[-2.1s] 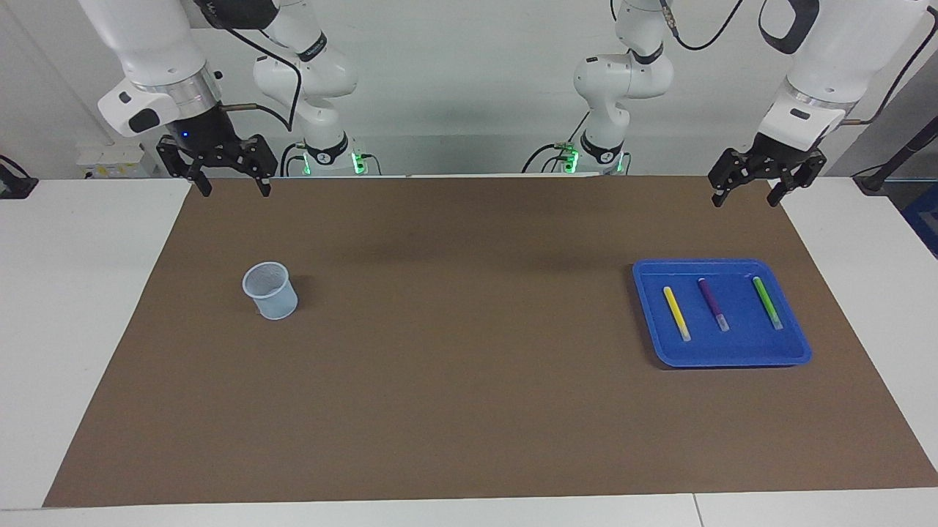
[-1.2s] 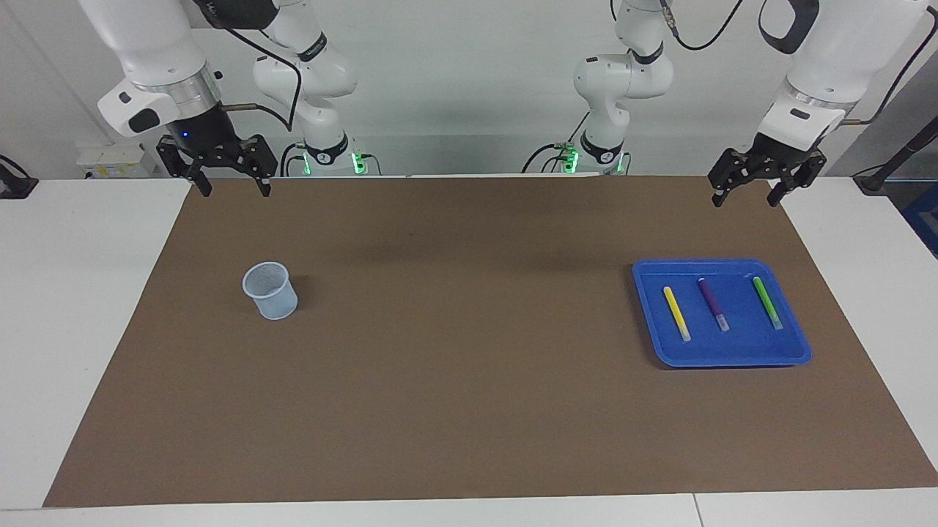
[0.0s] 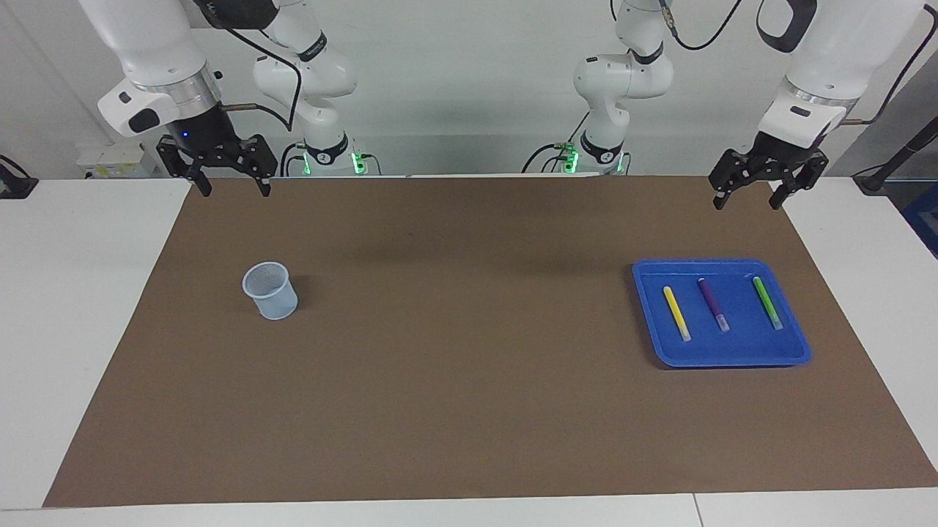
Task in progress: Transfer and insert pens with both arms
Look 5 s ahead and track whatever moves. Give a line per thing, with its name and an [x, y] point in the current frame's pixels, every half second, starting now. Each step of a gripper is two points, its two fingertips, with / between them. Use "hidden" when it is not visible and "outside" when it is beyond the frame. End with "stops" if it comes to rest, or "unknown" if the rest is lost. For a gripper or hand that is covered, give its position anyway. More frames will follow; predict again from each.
robot's left gripper: [721, 205]/[773, 205] [727, 209]/[778, 207] [723, 225]/[771, 222] [711, 242]/[757, 240] [702, 264]/[745, 261] [699, 290]/[738, 287] [693, 311]/[731, 307] [688, 328]/[724, 325] [682, 333]/[717, 329] [676, 331]/[705, 328] [675, 332]/[701, 329]

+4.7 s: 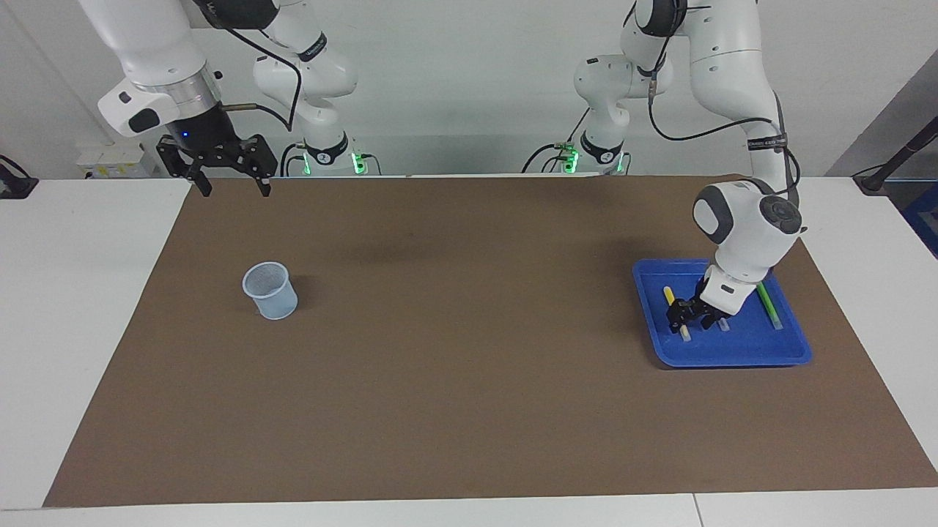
yellow pen: [677, 313] [677, 313] [679, 313] [679, 313] [679, 313] [687, 307] [693, 295] [692, 292] [675, 283] [655, 265] [625, 247]
robot's left gripper: [675, 331]/[704, 328] [677, 333]/[699, 330] [684, 333]/[693, 332] [684, 334]/[691, 333] [684, 333]/[691, 332] [693, 329]/[700, 328] [704, 315]/[710, 313] [709, 313]/[714, 308] [699, 301]/[701, 295] [687, 280]/[687, 273] [651, 260]/[650, 253]
robot's right gripper: [210, 193]/[265, 193] [210, 193]/[265, 193] [210, 193]/[265, 193] [210, 193]/[265, 193] [210, 193]/[265, 193] [210, 193]/[265, 193] [210, 193]/[265, 193] [210, 192]/[265, 192] [198, 148]/[257, 148] [216, 147]/[274, 140] [287, 188]/[336, 169]

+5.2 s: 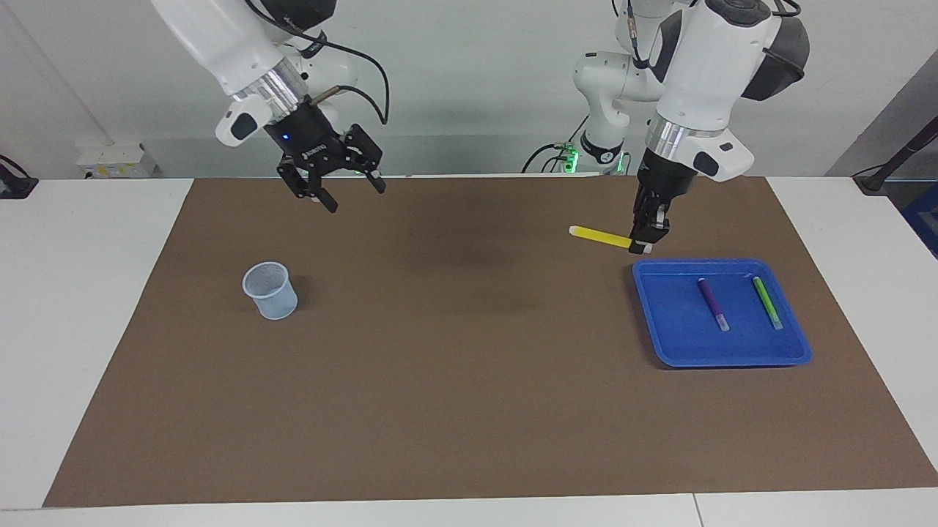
yellow pen: [608, 239] [587, 231] [579, 226] [576, 222] stops
robot's left gripper: [637, 251]/[636, 245] [614, 242]/[613, 236] [607, 237]/[606, 231] [603, 233]/[602, 227] stops
robot's right gripper: [336, 209]/[381, 191] [428, 213]/[462, 202] [486, 225]/[510, 219] [526, 213]/[547, 209] [535, 212]/[552, 209] [544, 210]/[556, 207] [545, 212]/[554, 210] [545, 219]/[552, 218] [545, 215]/[557, 213] [550, 215]/[557, 214] [553, 214]/[558, 213]

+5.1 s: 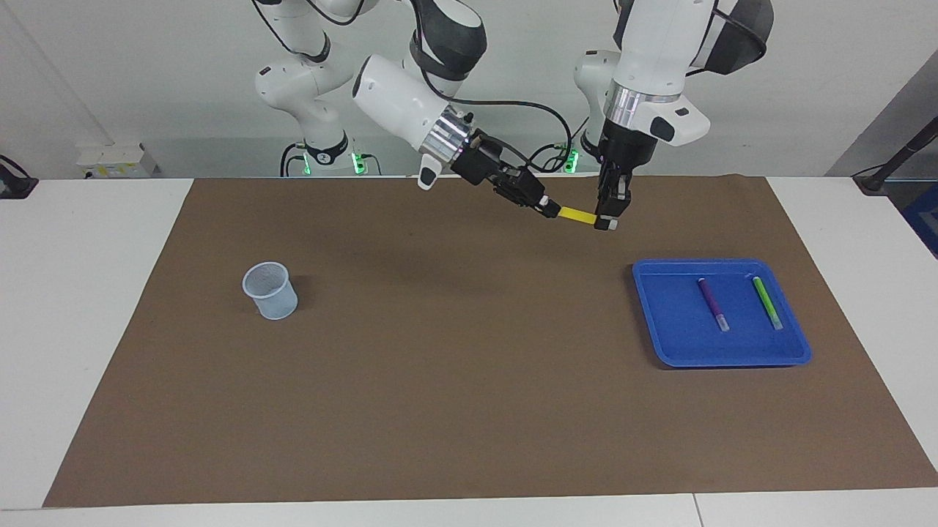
yellow pen: [575, 215] [572, 218] [508, 243] [407, 267] [303, 278] [255, 257] [255, 274] [267, 288] [273, 300] stops
robot's left gripper: [603, 228]/[602, 221] [603, 228]/[602, 218] [608, 229]/[604, 204] [624, 233]/[635, 214] [689, 228]/[711, 219] [707, 234]/[731, 229] [715, 267]/[741, 262] [721, 294]/[746, 291] [721, 313]/[748, 310] [722, 320]/[749, 318] [720, 327]/[743, 326]
robot's right gripper: [553, 214]/[558, 213] [550, 217]/[555, 215] [506, 241]/[514, 238] [401, 271]/[410, 268] [294, 285]/[303, 281] [246, 258]/[255, 253] [250, 275]/[259, 271] [256, 276]/[269, 271] [239, 276]/[282, 258] [247, 263]/[292, 244] [235, 260]/[283, 243]

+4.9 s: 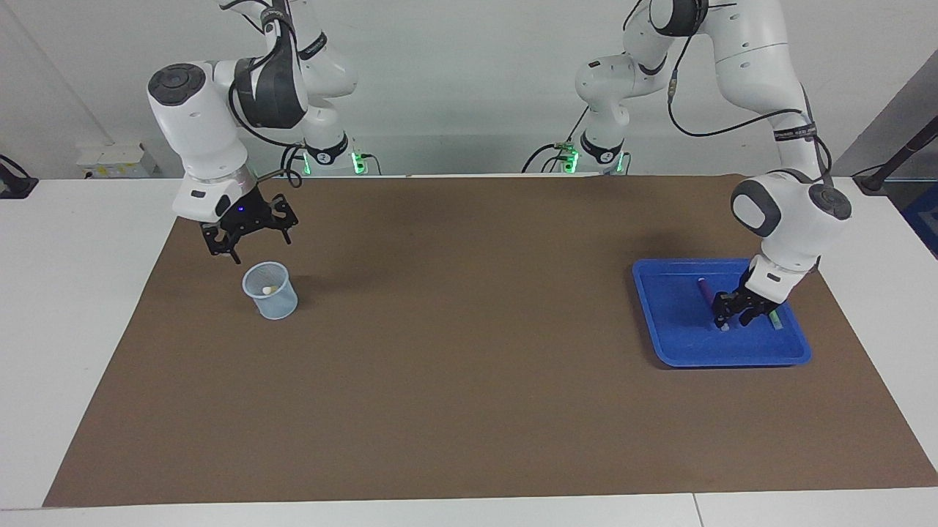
purple pen: [714, 305] [714, 305] [714, 305] [718, 304] [717, 303] [718, 297] [716, 284] [708, 270] [698, 252] [675, 239] [643, 237]
robot's left gripper: [720, 326]/[744, 324] [720, 329]/[741, 327] [721, 330]/[736, 329] [726, 330]/[732, 330] [725, 330]/[731, 329] [727, 325]/[733, 325] [733, 312]/[739, 310] [732, 296]/[736, 293] [729, 270]/[730, 266] [706, 255]/[705, 250] [674, 250]/[672, 244]
robot's right gripper: [240, 261]/[286, 243] [232, 255]/[280, 238] [242, 238]/[290, 224] [301, 225]/[342, 209] [384, 226]/[424, 210] [394, 229]/[430, 211] [416, 231]/[451, 213] [418, 232]/[450, 217] [430, 226]/[463, 212] [430, 226]/[463, 212] [457, 217]/[485, 204]

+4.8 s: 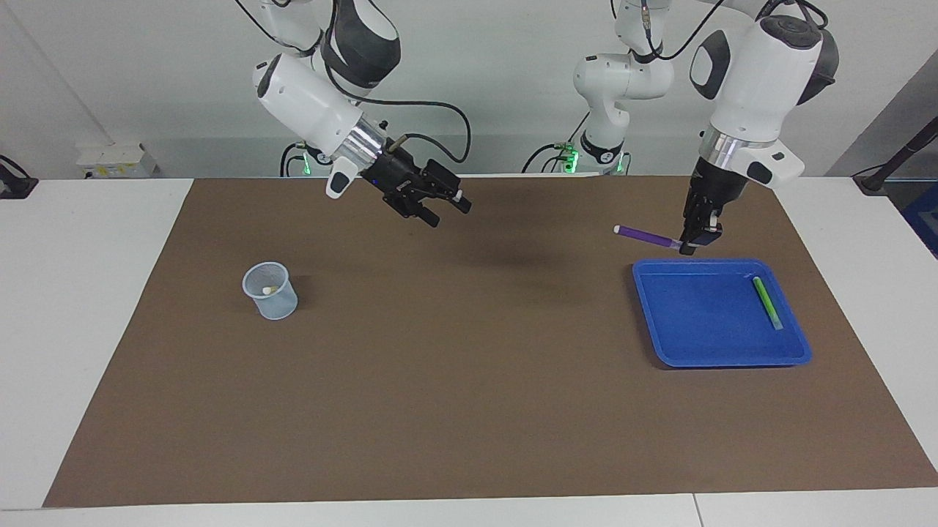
purple pen: [654, 239] [627, 234] [609, 228] [598, 223] stops
robot's left gripper: [687, 252]/[685, 247] [661, 243]/[658, 237] [642, 233]/[639, 227] [632, 230]/[629, 224] stops
robot's right gripper: [440, 223]/[469, 209] [480, 210]/[503, 201] [506, 215]/[529, 206] [537, 218]/[562, 209] [556, 217]/[575, 209] [559, 222]/[576, 216] [563, 225]/[574, 221] [570, 219]/[579, 216] stops

